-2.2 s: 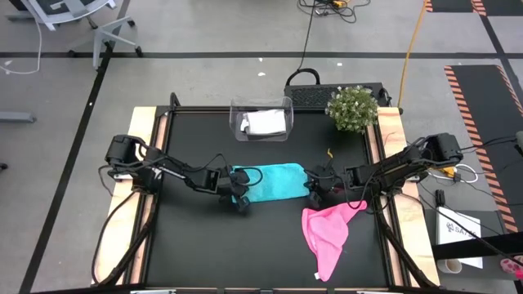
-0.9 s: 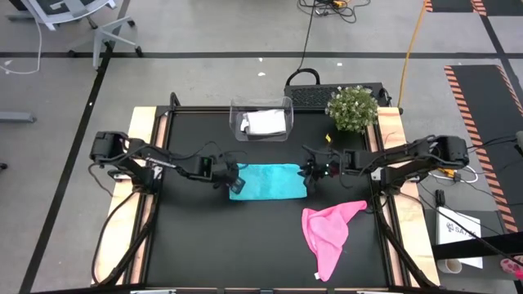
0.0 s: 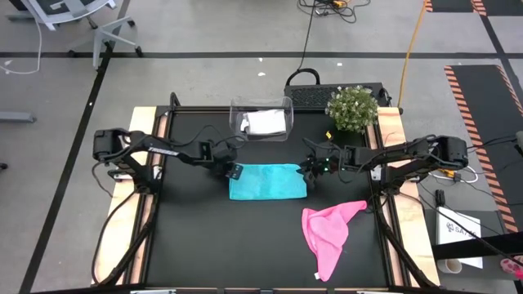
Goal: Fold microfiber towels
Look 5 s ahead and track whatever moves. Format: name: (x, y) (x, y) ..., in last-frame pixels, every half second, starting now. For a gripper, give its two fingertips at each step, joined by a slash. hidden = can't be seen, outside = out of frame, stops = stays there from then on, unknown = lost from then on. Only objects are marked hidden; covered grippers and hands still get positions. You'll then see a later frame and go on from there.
left gripper: (222, 176)/(235, 168) (230, 171)/(235, 168) (232, 170)/(235, 168) (233, 169)/(236, 168) (233, 168)/(236, 166) (233, 166)/(236, 165) (231, 167)/(236, 164) (223, 175)/(236, 167) (216, 186)/(233, 180) (217, 196)/(235, 194) (222, 197)/(239, 195)
right gripper: (298, 170)/(309, 178) (299, 170)/(309, 178) (296, 171)/(302, 176) (294, 170)/(298, 172) (295, 169)/(297, 171) (295, 170)/(298, 171) (296, 170)/(298, 172) (295, 171)/(297, 172) (295, 171)/(298, 172) (296, 171)/(298, 172) (294, 163)/(296, 165)

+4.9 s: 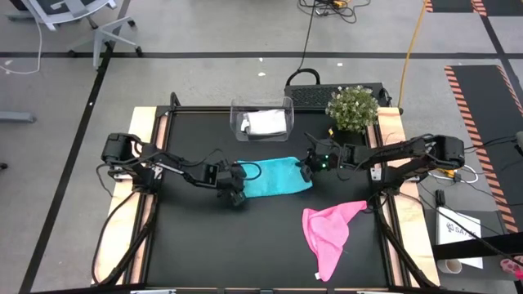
left gripper: (220, 197)/(238, 194) (232, 198)/(241, 197) (242, 198)/(244, 198) stops
right gripper: (296, 163)/(298, 165) (287, 164)/(289, 165) (279, 164)/(282, 166) (278, 164)/(280, 166) (276, 164)/(278, 166) (275, 164)/(278, 167) (277, 165)/(282, 171) (277, 166)/(283, 177) (277, 165)/(285, 178) (273, 171)/(279, 179) (268, 178)/(271, 181)

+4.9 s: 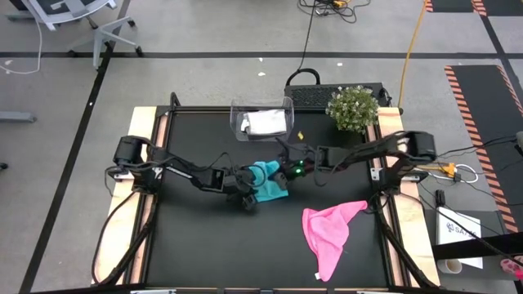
turquoise microfiber towel: (265, 181) (262, 184) (257, 186) (251, 187) (246, 187) (246, 186) (246, 185) (247, 182) (247, 177) stops
left gripper: (244, 198)/(246, 198) (242, 198)/(245, 198) (234, 198)/(241, 198) (221, 198)/(235, 197) (214, 196)/(232, 193) (221, 187)/(232, 184) (233, 177)/(235, 176) (237, 174)/(239, 172) (237, 169)/(239, 167) (224, 175)/(239, 166) (217, 180)/(235, 173)
right gripper: (269, 177)/(272, 180) (264, 183)/(267, 185) (265, 180)/(267, 187) (270, 172)/(270, 188) (273, 167)/(272, 189) (273, 167)/(271, 189) (273, 167)/(271, 189) (274, 167)/(272, 189) (274, 167)/(272, 189) (274, 167)/(272, 189) (270, 163)/(266, 177)

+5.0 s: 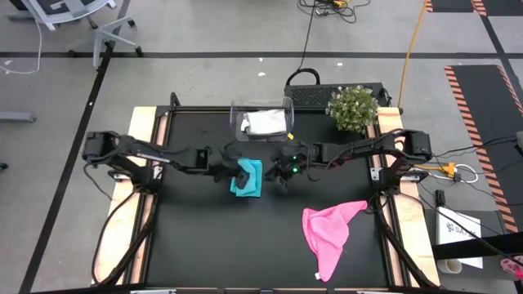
turquoise microfiber towel: (247, 177) (251, 182) (254, 188) (258, 193) (258, 192) (258, 191) (257, 190) (258, 187) (258, 185) stops
left gripper: (217, 180)/(235, 173) (224, 188)/(238, 183) (232, 196)/(241, 194) (240, 204)/(244, 204) (241, 203)/(244, 203) (241, 202)/(245, 202) (242, 201)/(245, 201) (242, 199)/(245, 199) (241, 196)/(245, 196) (227, 198)/(243, 196) (222, 206)/(244, 204)
right gripper: (270, 163)/(266, 177) (270, 168)/(267, 179) (269, 173)/(268, 180) (268, 178)/(269, 181) (269, 176)/(268, 182) (269, 174)/(268, 184) (270, 173)/(267, 185) (269, 178)/(268, 189) (269, 183)/(268, 192) (268, 185)/(266, 193) (264, 176)/(260, 184)

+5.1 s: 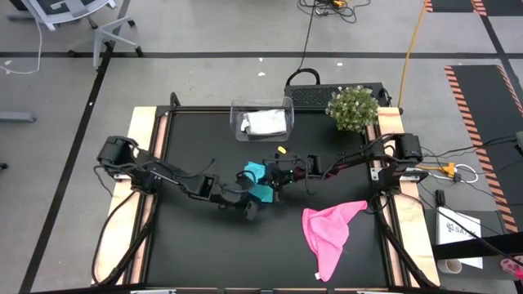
left gripper: (222, 207)/(244, 206) (231, 207)/(248, 203) (228, 209)/(246, 205) (224, 211)/(244, 207) (223, 212)/(244, 209) (223, 213)/(245, 212) (223, 215)/(247, 214) (227, 212)/(251, 211) (228, 209)/(253, 207) (228, 209)/(252, 206) (236, 181)/(244, 193)
right gripper: (263, 174)/(259, 182) (265, 176)/(261, 189) (265, 177)/(262, 189) (266, 177)/(263, 189) (266, 177)/(263, 189) (266, 177)/(263, 189) (266, 177)/(263, 189) (268, 175)/(265, 187) (274, 174)/(271, 187) (270, 188)/(266, 198) (269, 190)/(267, 194)

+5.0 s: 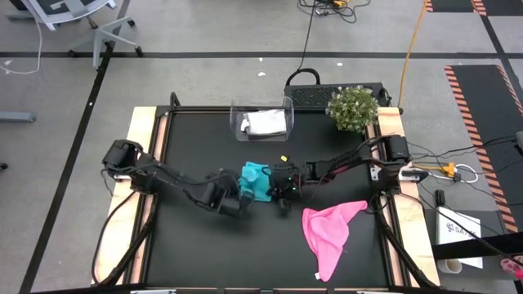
turquoise microfiber towel: (255, 182) (251, 183) (246, 185) (244, 186) (244, 186) (245, 186) (250, 186) stops
left gripper: (236, 181)/(244, 193) (231, 183)/(237, 191) (225, 184)/(231, 190) (222, 185)/(226, 189) (222, 183)/(226, 187) (223, 181)/(227, 185) (225, 181)/(229, 184) (227, 180)/(234, 178) (227, 179)/(238, 173) (226, 179)/(238, 171) (222, 180)/(236, 172)
right gripper: (269, 190)/(267, 194) (263, 192)/(261, 195) (256, 193)/(255, 196) (253, 192)/(252, 196) (256, 189)/(254, 193) (259, 186)/(257, 190) (266, 182)/(266, 188) (271, 169)/(269, 179) (275, 165)/(273, 174) stops

